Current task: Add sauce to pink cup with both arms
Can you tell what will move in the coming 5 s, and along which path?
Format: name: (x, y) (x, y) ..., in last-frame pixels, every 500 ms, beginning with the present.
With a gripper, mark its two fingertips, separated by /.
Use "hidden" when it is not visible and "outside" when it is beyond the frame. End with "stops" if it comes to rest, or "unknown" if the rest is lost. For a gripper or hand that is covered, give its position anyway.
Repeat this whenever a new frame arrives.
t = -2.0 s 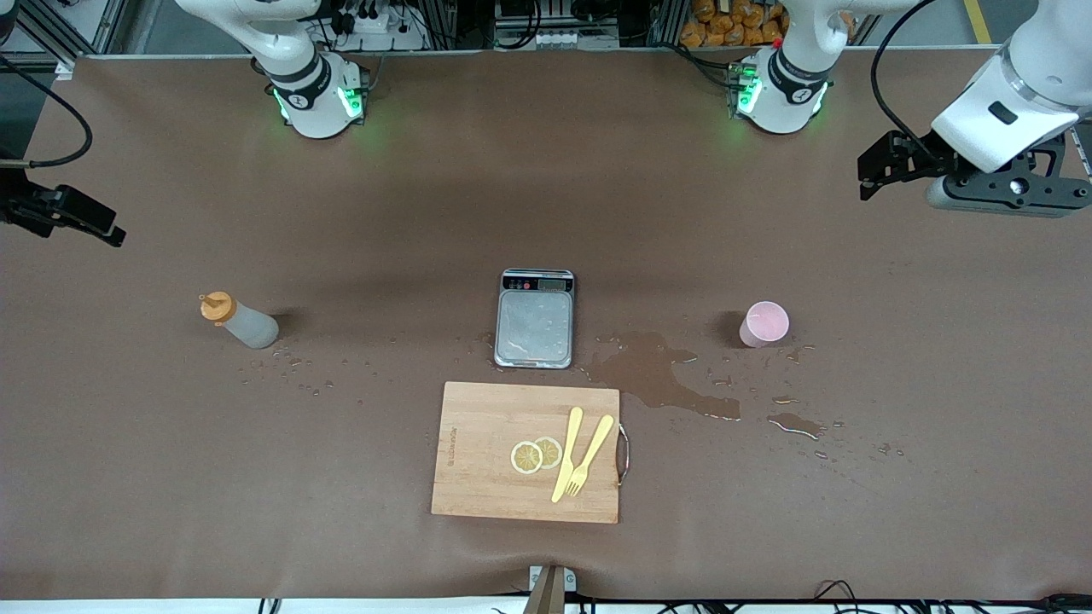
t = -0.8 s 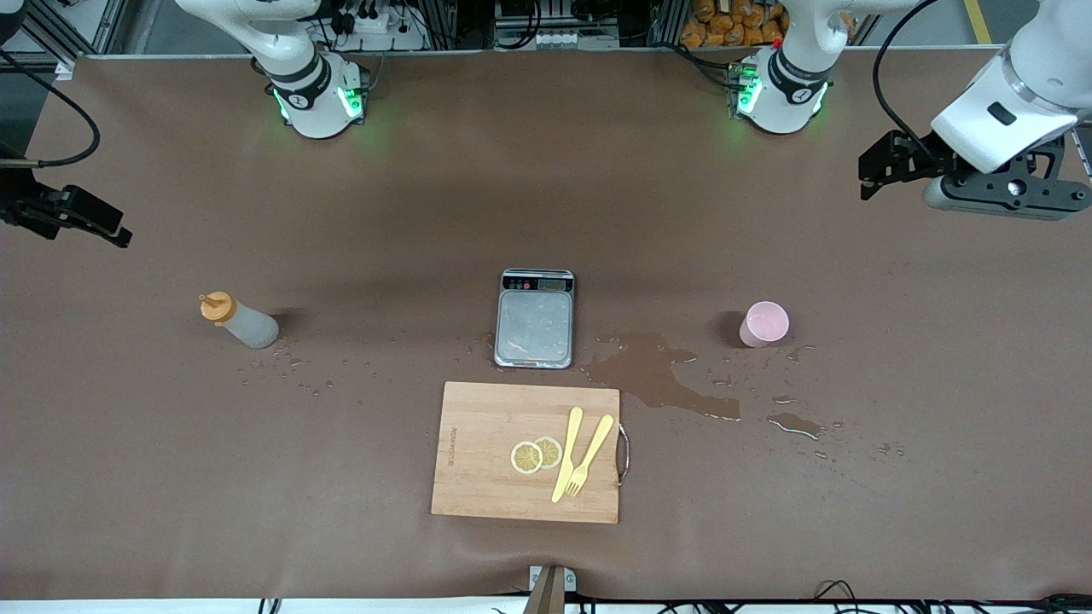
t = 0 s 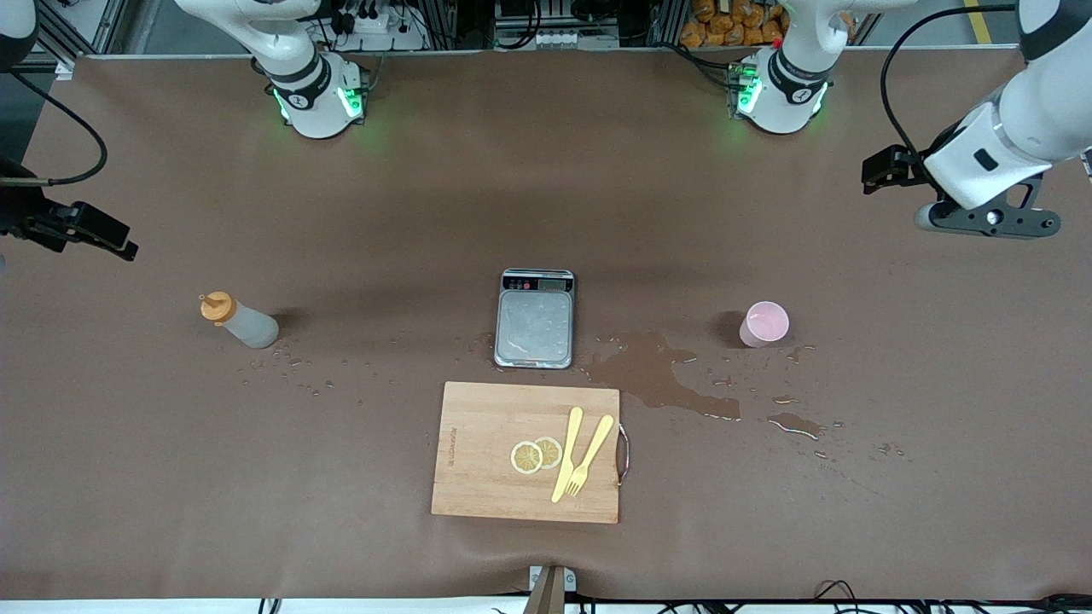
pink cup: (764, 324) (764, 324) (764, 324) (764, 324) (764, 324) (764, 324) (764, 324) (764, 324) (767, 329) (793, 324) (774, 321)
robot's left gripper: (868, 189)/(935, 195) (854, 199)/(918, 206) (831, 232)/(890, 239) (814, 271)/(870, 278) (791, 308)/(842, 314) (773, 323)/(821, 327) (766, 321)/(812, 325) (766, 323)/(798, 325) (782, 330)/(783, 331) (815, 328)/(816, 328) (803, 320)/(805, 320)
robot's right gripper: (67, 247)/(132, 255) (58, 255)/(103, 270) (70, 252)/(94, 282) (96, 258)/(97, 301) (147, 281)/(138, 326) (182, 290)/(173, 336) (204, 294)/(197, 338) (216, 295)/(209, 338) (234, 300)/(229, 343) (247, 303)/(243, 346) (258, 308)/(256, 339)

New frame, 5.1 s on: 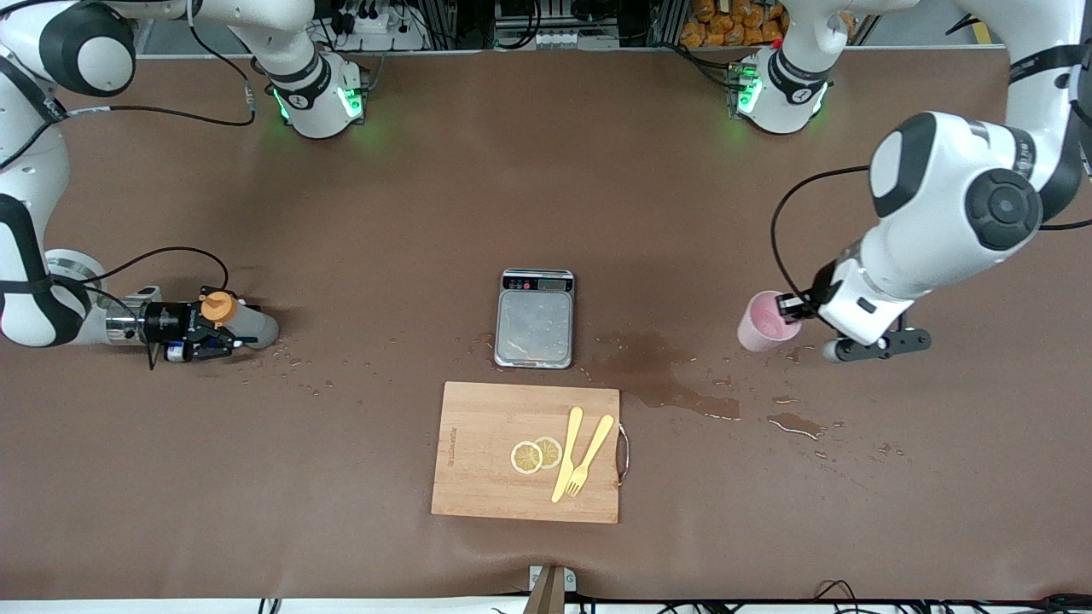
sauce bottle with orange cap: (242, 321) (234, 330) (225, 340) (230, 353) (251, 363) (276, 368) (305, 373) (341, 368) (377, 361) (413, 350) (437, 331)
pink cup: (768, 321) (678, 316) (588, 312) (534, 313) (524, 321) (527, 327) stops
robot's left gripper: (789, 319)/(790, 318) (690, 303)/(692, 302) (601, 296)/(603, 295) (543, 302)/(545, 302) (537, 313)/(538, 313) (540, 316)/(541, 315) (527, 324)/(557, 310) (534, 333)/(577, 315) (578, 333)/(626, 317) (625, 332)/(674, 319) (688, 312)/(741, 308)
robot's right gripper: (258, 309)/(256, 338) (252, 318)/(250, 341) (240, 331)/(238, 356) (243, 340)/(242, 365) (265, 353)/(265, 379) (290, 358)/(289, 385) (315, 360)/(314, 387) (343, 354)/(340, 380) (369, 346)/(365, 371) (395, 332)/(390, 358) (412, 310)/(406, 336)

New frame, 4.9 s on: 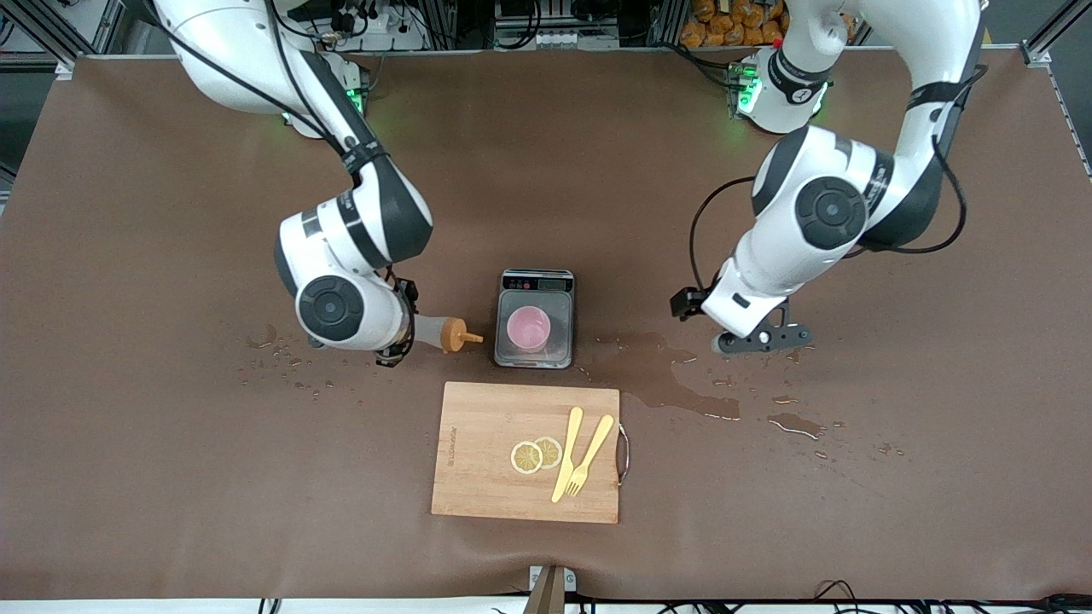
sauce bottle with orange cap: (437, 333) (442, 315) (442, 314) hidden hidden hidden hidden hidden (353, 331) (270, 331) (206, 321)
robot's left gripper: (683, 315)/(736, 310) (725, 291)/(780, 295) (761, 276)/(818, 283) (830, 261)/(891, 271) (868, 230)/(936, 240) (885, 198)/(958, 210) (887, 196)/(961, 208) stops
robot's right gripper: (411, 313)/(405, 338) (409, 291)/(402, 317) (408, 287)/(400, 313) (411, 293)/(403, 318) (417, 298)/(410, 320) (422, 294)/(416, 315) (417, 297)/(410, 318) (389, 308)/(383, 330) (329, 308)/(324, 335) (270, 313)/(271, 341) (220, 308)/(224, 335)

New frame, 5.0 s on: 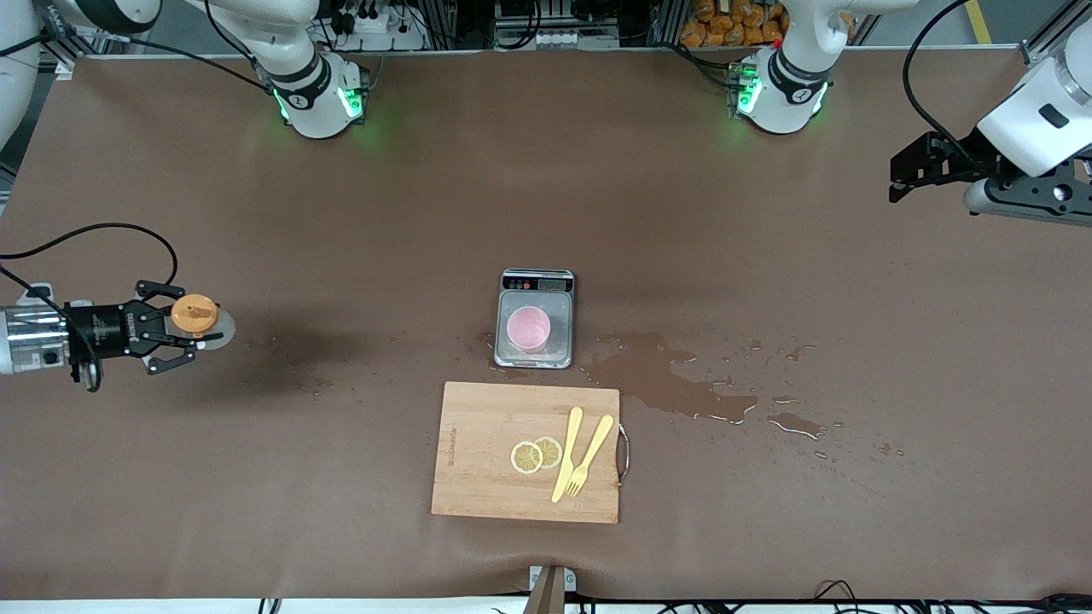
sauce bottle with orange cap: (203, 321) (205, 319) (219, 319) (227, 321) stops
robot's right gripper: (219, 307)/(223, 334) (224, 308)/(227, 333) (237, 307)/(237, 330) (240, 302)/(240, 338) (210, 299)/(213, 343) (136, 281)/(151, 324) (151, 275)/(192, 312) (156, 281)/(205, 308) (88, 255)/(147, 270) (63, 234)/(123, 246) (59, 239)/(122, 250)

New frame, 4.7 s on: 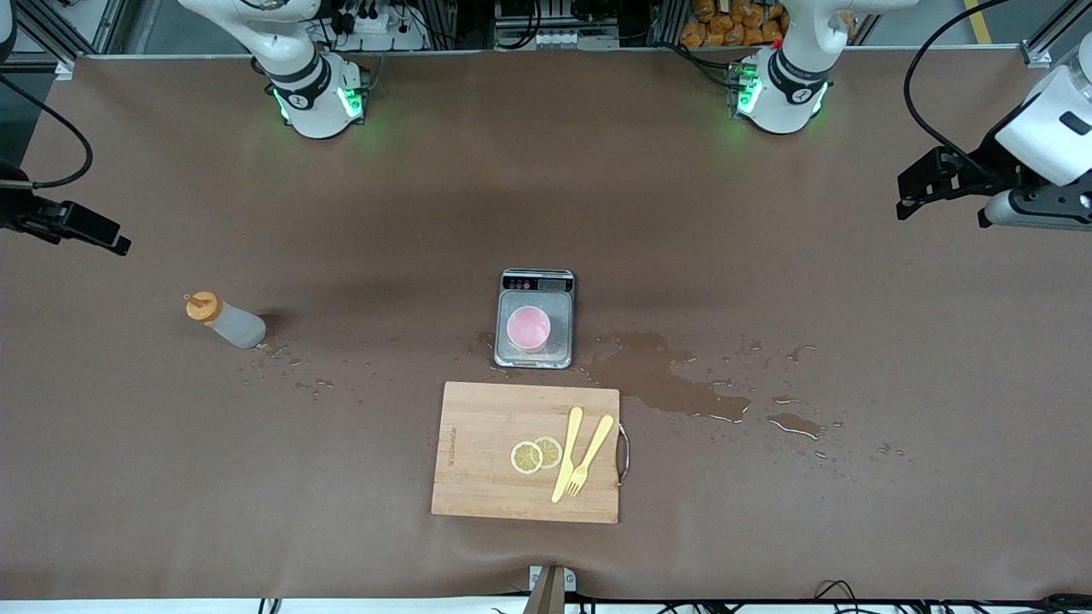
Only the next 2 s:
robot's right gripper: (63, 238)/(125, 249) (50, 239)/(114, 250) (27, 251)/(93, 261) stops

